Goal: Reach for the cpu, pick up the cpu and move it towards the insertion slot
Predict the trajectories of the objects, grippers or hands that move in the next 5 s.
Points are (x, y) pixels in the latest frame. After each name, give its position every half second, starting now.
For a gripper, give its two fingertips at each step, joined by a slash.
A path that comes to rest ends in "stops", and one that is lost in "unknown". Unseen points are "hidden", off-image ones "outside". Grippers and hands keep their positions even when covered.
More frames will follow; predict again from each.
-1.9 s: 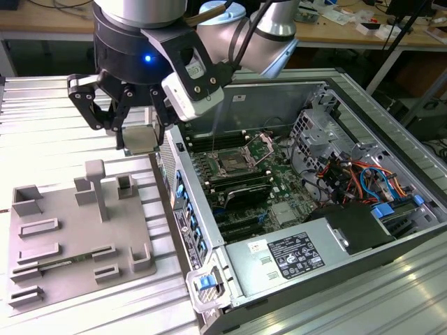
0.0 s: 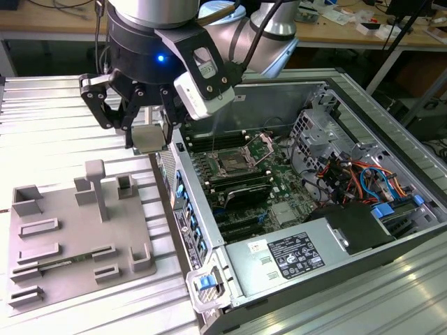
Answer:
square silver CPU: (149, 138) (161, 137) (166, 137) (167, 137) (169, 136) (170, 136) (171, 136) (174, 136) stops
gripper: (165, 142)/(132, 146) (178, 140)/(147, 144) (180, 140)/(148, 144) (181, 140)/(150, 143) (183, 139)/(152, 143) (184, 139)/(153, 143) (185, 139)/(154, 143) (187, 139)/(157, 143) stops

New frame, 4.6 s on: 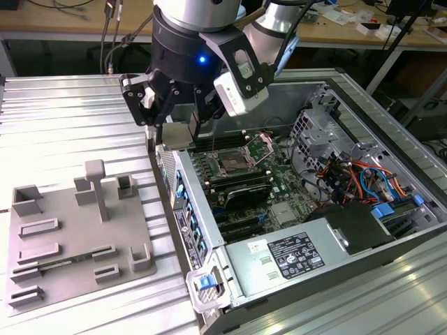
square silver CPU: (177, 135) (177, 135) (177, 135) (177, 135) (179, 135) (180, 134) (182, 134) (183, 134) stops
gripper: (190, 139)/(159, 142) (189, 137)/(159, 141) (189, 137)/(159, 141) (190, 137)/(160, 141) (191, 137)/(162, 141) (193, 137)/(164, 141) (195, 137)/(165, 141) stops

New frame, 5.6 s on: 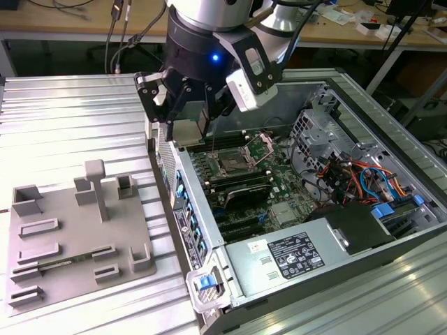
square silver CPU: (186, 133) (190, 131) (193, 129) (195, 128) (197, 127) (199, 125) (201, 123) (203, 121) (209, 120) (218, 118) (224, 117)
gripper: (199, 135)/(170, 139) (202, 134)/(174, 137) (205, 132)/(177, 136) (207, 132)/(179, 135) (209, 130)/(181, 134) (211, 128)/(183, 131) (212, 125)/(185, 128) (214, 123)/(188, 126) (218, 122)/(192, 125) (226, 120)/(201, 123) (234, 119)/(209, 122)

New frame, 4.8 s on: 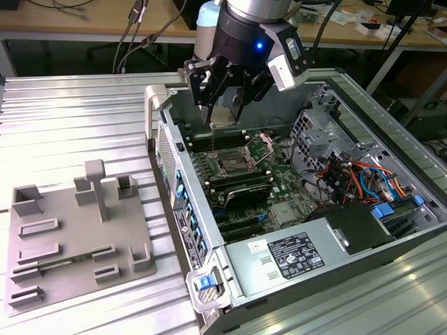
square silver CPU: (222, 117) (226, 117) (228, 117) (228, 117) (228, 115) (228, 114) (228, 112) (229, 111) (231, 111) (235, 110) (239, 109)
gripper: (232, 120)/(207, 122) (236, 119)/(212, 121) (237, 119)/(213, 121) (237, 119)/(213, 121) (238, 119)/(213, 121) (238, 117)/(214, 119) (237, 114)/(214, 117) (237, 113)/(213, 115) (240, 113)/(217, 115) (249, 112)/(227, 114) (255, 111)/(234, 112)

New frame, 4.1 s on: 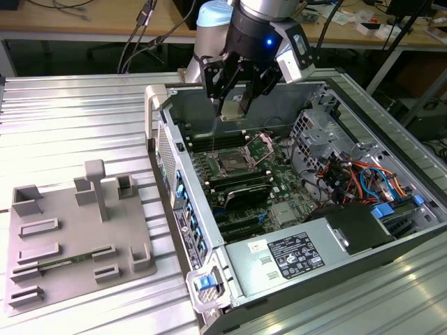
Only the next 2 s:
square silver CPU: (231, 111) (236, 110) (240, 109) (245, 108) (250, 107)
gripper: (241, 113)/(218, 115) (251, 112)/(229, 114) (255, 110)/(234, 111) (258, 109)/(237, 110) (259, 109)/(238, 110)

